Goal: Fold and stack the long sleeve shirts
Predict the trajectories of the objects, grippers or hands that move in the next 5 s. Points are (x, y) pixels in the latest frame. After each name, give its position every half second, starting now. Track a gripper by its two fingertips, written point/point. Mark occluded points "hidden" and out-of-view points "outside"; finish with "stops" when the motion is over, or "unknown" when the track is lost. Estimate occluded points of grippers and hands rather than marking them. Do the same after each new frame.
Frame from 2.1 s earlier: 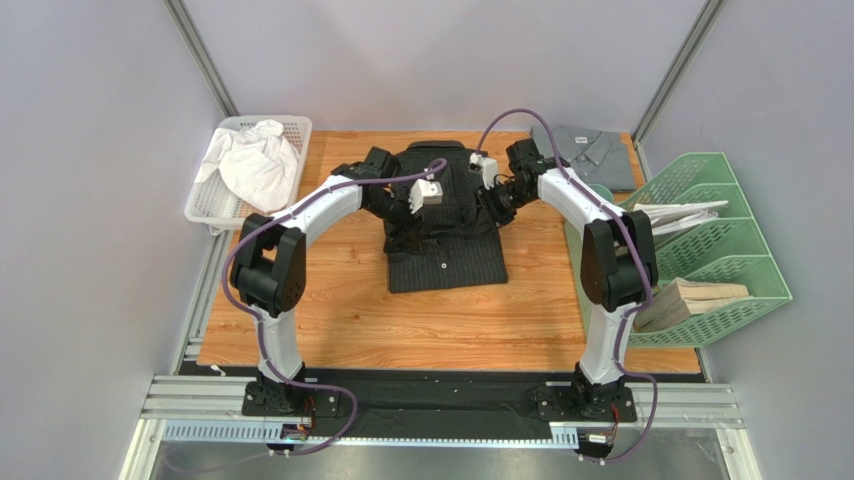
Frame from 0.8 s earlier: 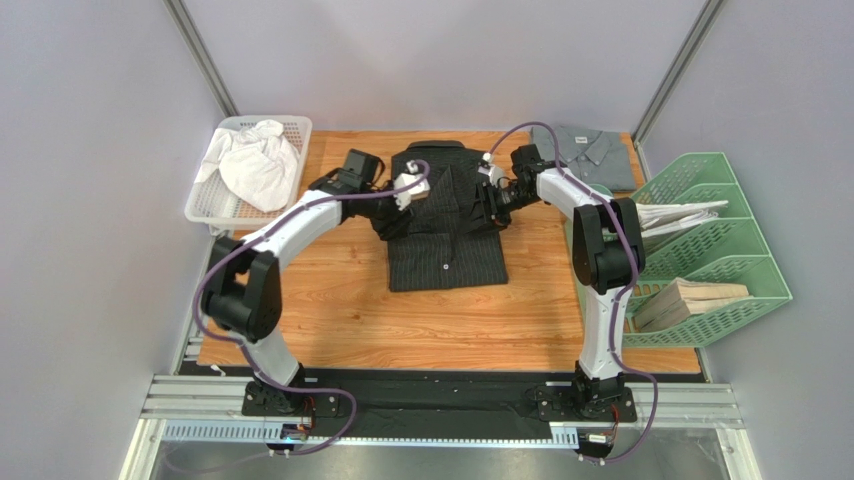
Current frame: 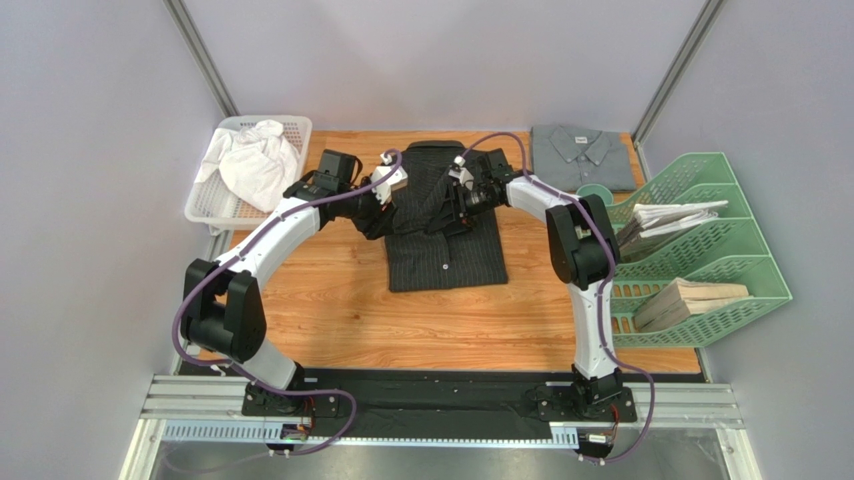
robot's left gripper: (383, 217)/(393, 232) (392, 208)/(400, 217) (395, 223)/(403, 234) (397, 220)/(406, 232) (404, 221)/(404, 221) (397, 220)/(404, 230) (400, 231)/(400, 231) (401, 214)/(401, 214) (387, 189)/(405, 202) (429, 265)/(440, 266) (434, 277)/(446, 270)
robot's right gripper: (431, 231)/(437, 235) (446, 226)/(446, 226) (450, 231)/(450, 231) (450, 231)/(450, 231) (451, 230)/(451, 230) (452, 231)/(452, 231) (452, 231)/(452, 231) (454, 226)/(454, 226) (462, 210)/(481, 212) (452, 261)/(468, 265) (443, 272)/(458, 285)

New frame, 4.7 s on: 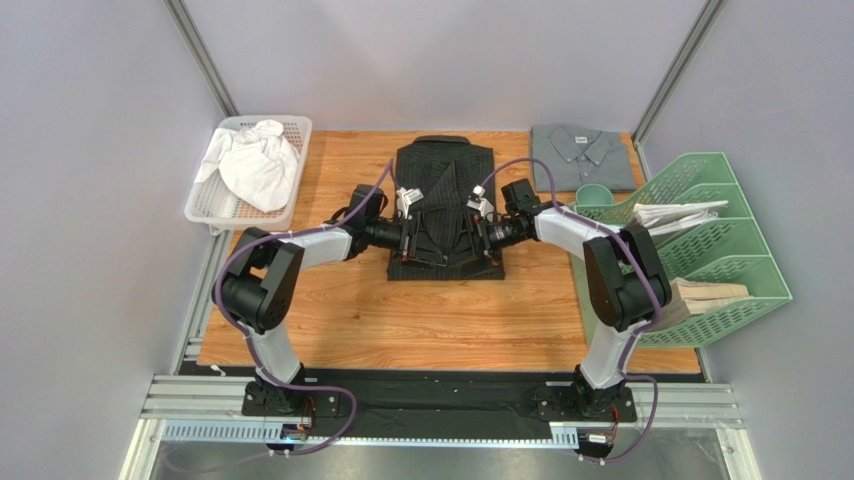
dark pinstriped shirt: (446, 211) (449, 210) (455, 209) (455, 211) (453, 214) (450, 217) (446, 231) (447, 232) (446, 234) (446, 246) (446, 276)
robot's left gripper: (436, 268)/(447, 263) (422, 279)/(433, 270) (413, 273)/(423, 267) (417, 266)/(427, 259) (427, 228)/(437, 227) (421, 236)/(433, 233) (405, 219)/(419, 227) (412, 305)/(410, 327) (433, 300)/(430, 313) (431, 304)/(431, 304) (424, 333)/(424, 333)
robot's right gripper: (445, 267)/(461, 275) (450, 268)/(460, 282) (465, 265)/(475, 280) (471, 272)/(483, 284) (469, 237)/(477, 245) (463, 242)/(469, 246) (461, 246)/(466, 249) (434, 245)/(437, 246) (439, 253)/(440, 253) (436, 267)/(437, 267) (438, 232)/(442, 231)

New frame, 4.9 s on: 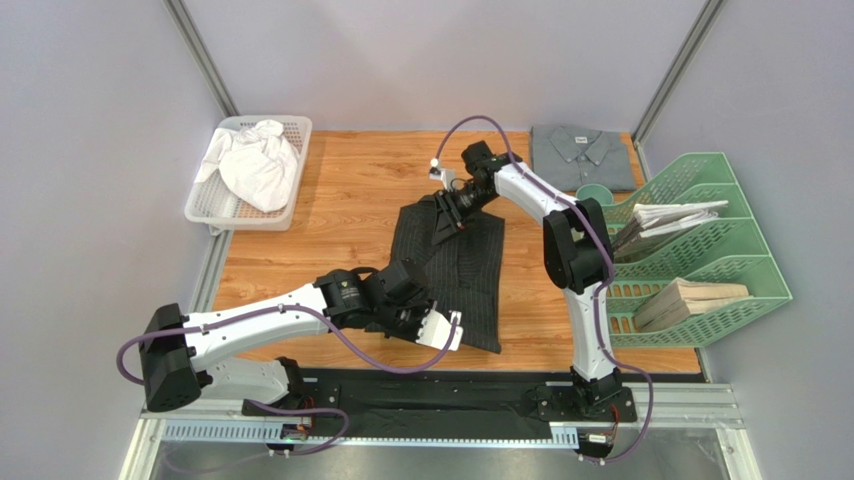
dark pinstriped shirt: (447, 273) (443, 283) (445, 281) (438, 290) (433, 303) (431, 311) (431, 310) (434, 302) (436, 294) stops
robot's left gripper: (424, 329)/(424, 329) (429, 320)/(429, 320) (441, 267)/(441, 267) (442, 259)/(442, 259) (431, 294)/(431, 295) (437, 280)/(434, 298) (433, 297)/(432, 299) (434, 279)/(434, 279) (438, 256)/(438, 256) (440, 245)/(440, 245) (415, 215)/(417, 236)
robot's right gripper: (434, 244)/(439, 242) (453, 230)/(458, 229) (454, 245)/(457, 244) (452, 249)/(456, 248) (447, 274)/(452, 273) (449, 246)/(453, 245) (450, 256)/(454, 255) (451, 259)/(454, 258) (451, 259)/(454, 258) (450, 256)/(453, 255) (464, 234)/(474, 228)

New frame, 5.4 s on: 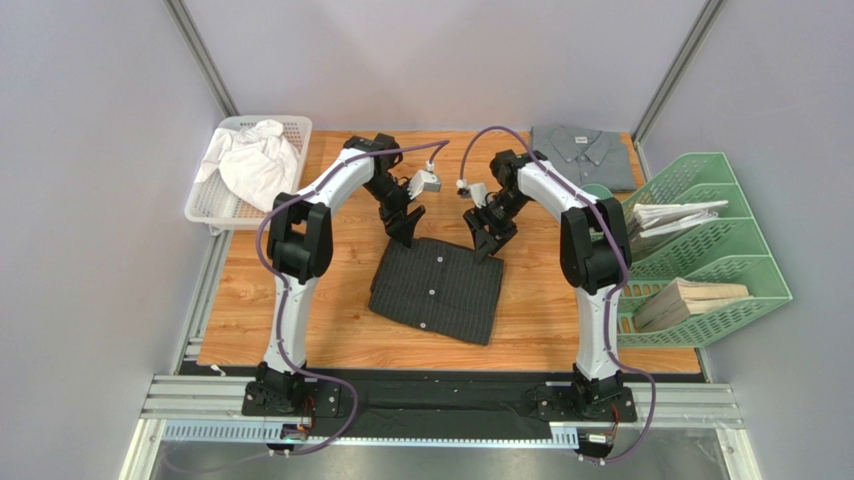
robot's left gripper: (406, 227)/(412, 246) (409, 243)/(409, 243) (410, 234)/(410, 234) (399, 206)/(408, 219) (494, 266)/(502, 284) (498, 263)/(517, 289) (494, 267)/(509, 286) (495, 279)/(495, 279) (493, 269)/(493, 269) (494, 268)/(494, 268) (494, 272)/(506, 283)
robot's right gripper: (479, 261)/(491, 254) (491, 264)/(491, 264) (495, 253)/(495, 253) (505, 247)/(514, 247) (529, 269)/(533, 270) (540, 269)/(546, 272) (538, 271)/(544, 274) (533, 269)/(539, 273) (512, 271)/(515, 273) (498, 278)/(501, 281) (515, 264)/(521, 269)

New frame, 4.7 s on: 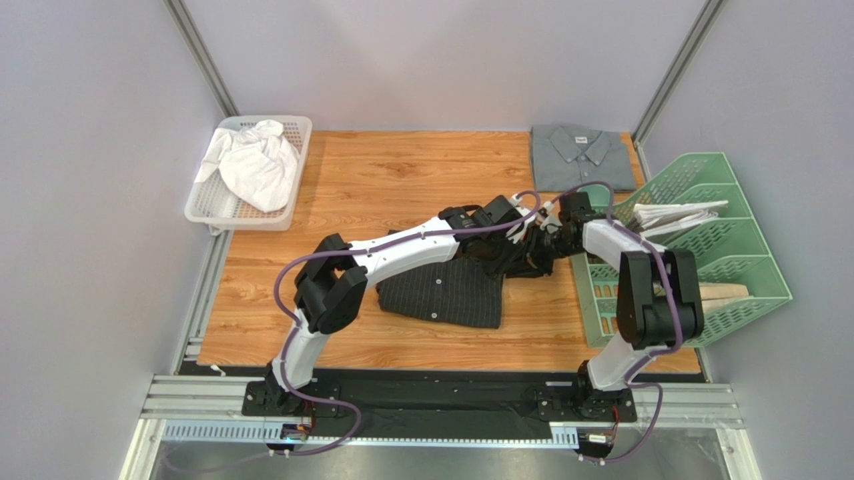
robot's left gripper: (489, 266)/(501, 276) (497, 276)/(510, 287) (496, 281)/(502, 285) (493, 281)/(493, 281) (493, 273)/(493, 273) (490, 274)/(490, 274) (488, 274)/(488, 274) (481, 269)/(482, 269) (403, 255)/(418, 261) (381, 275)/(395, 279) (391, 283)/(391, 283)
robot's right gripper: (502, 271)/(505, 274) (521, 272)/(527, 276) (522, 272)/(527, 277) (517, 273)/(521, 277) (496, 277)/(499, 280) (487, 278)/(493, 284) (487, 280)/(487, 280) (491, 272)/(491, 272) (493, 276)/(493, 276) stops

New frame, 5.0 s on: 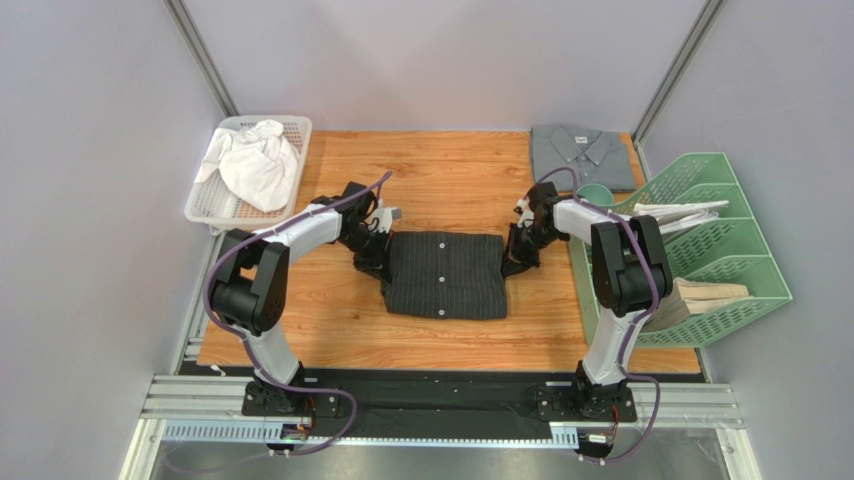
dark pinstriped shirt: (446, 275) (445, 275) (447, 277) (448, 277) (448, 277) (452, 269) (450, 252) stops
robot's left gripper: (391, 282)/(391, 282) (386, 280)/(386, 280) (386, 280)/(388, 280) (393, 214)/(408, 223) (398, 230)/(411, 239) (408, 226)/(408, 226) (389, 202)/(409, 212) (427, 234)/(440, 242) (422, 281)/(437, 272) (420, 236)/(431, 235) (415, 241)/(428, 235)
robot's right gripper: (498, 276)/(498, 276) (504, 273)/(504, 273) (506, 278)/(506, 278) (510, 244)/(524, 244) (497, 245)/(520, 242) (509, 234)/(509, 234) (492, 207)/(518, 204) (465, 240)/(479, 241) (463, 262)/(477, 278) (471, 217)/(487, 226) (463, 215)/(480, 225)

